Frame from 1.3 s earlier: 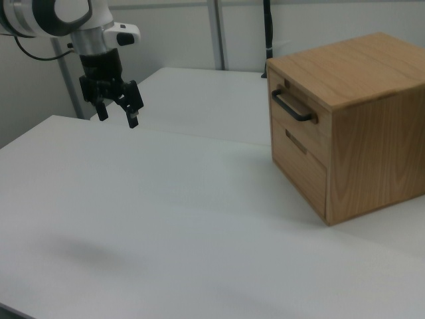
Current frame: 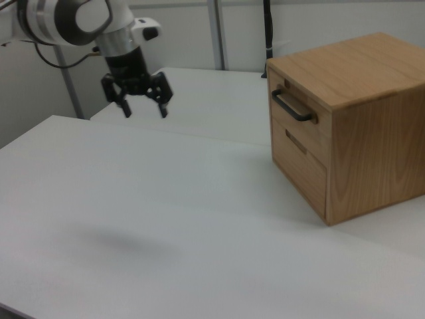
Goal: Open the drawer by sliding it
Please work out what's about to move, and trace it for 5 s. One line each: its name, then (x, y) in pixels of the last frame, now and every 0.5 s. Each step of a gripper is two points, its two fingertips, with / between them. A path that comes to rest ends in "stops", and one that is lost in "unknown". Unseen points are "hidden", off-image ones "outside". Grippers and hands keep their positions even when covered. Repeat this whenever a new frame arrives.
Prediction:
wooden drawer with black handle: (328, 110) (328, 110) (328, 110) (328, 110) (328, 110) (327, 111) (320, 113) (312, 115) (297, 119) (279, 124) (278, 125)
gripper: (165, 117)/(132, 117) (215, 103)/(183, 118) (260, 90)/(236, 115) (279, 94)/(263, 117) (289, 96)/(279, 114) (290, 101)/(286, 110) (289, 103)/(286, 110) (279, 106)/(276, 112) (250, 115)/(247, 121) (233, 120)/(230, 126) (229, 118)/(220, 132)

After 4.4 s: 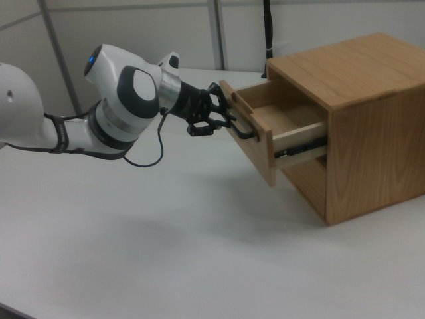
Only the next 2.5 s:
gripper: (235, 120)/(231, 126) (231, 119)/(224, 130) (226, 105)/(210, 129) (181, 111)/(151, 126) (143, 121)/(113, 121) (146, 139)/(118, 134)

